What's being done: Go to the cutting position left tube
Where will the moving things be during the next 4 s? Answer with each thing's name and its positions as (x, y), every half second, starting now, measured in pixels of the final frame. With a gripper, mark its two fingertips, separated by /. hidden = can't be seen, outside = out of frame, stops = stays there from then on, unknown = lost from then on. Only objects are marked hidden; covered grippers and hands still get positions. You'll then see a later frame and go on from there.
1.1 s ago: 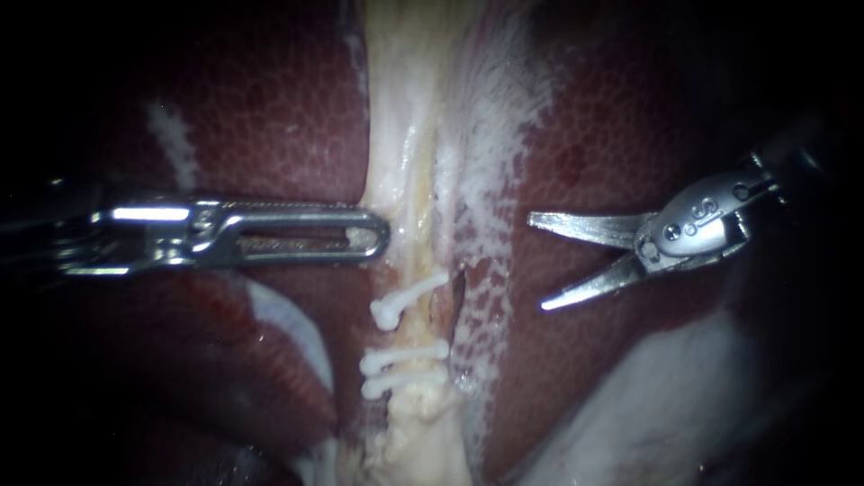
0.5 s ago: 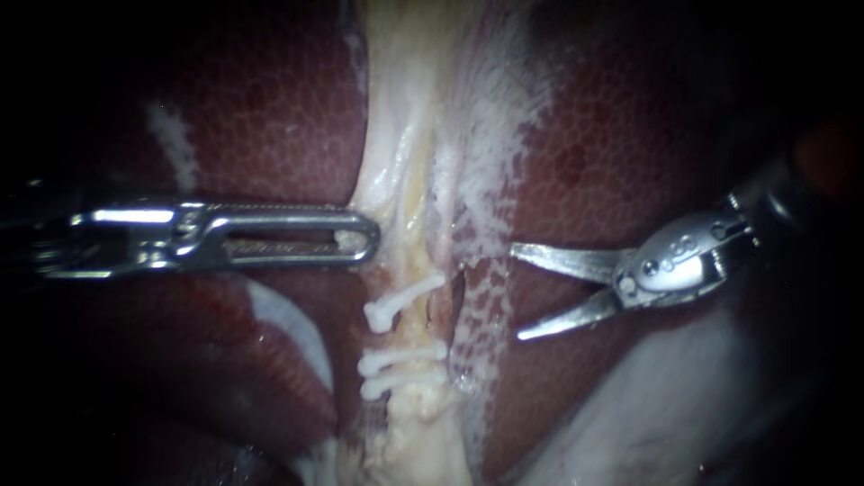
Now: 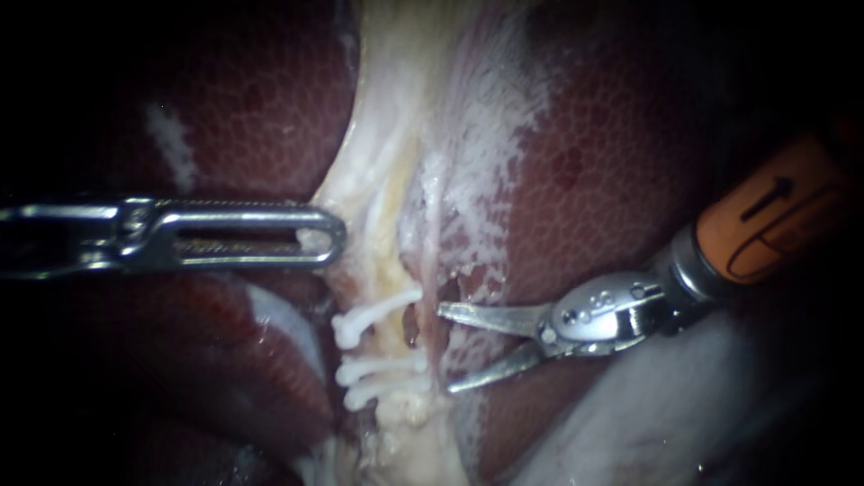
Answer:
right gripper: (439, 311)/(447, 390) (412, 317)/(415, 394) (385, 324)/(382, 397) (367, 332)/(371, 404) (366, 335)/(377, 409) (367, 330)/(366, 401) (352, 329)/(342, 384) (349, 335)/(340, 370) (348, 337)/(337, 364)

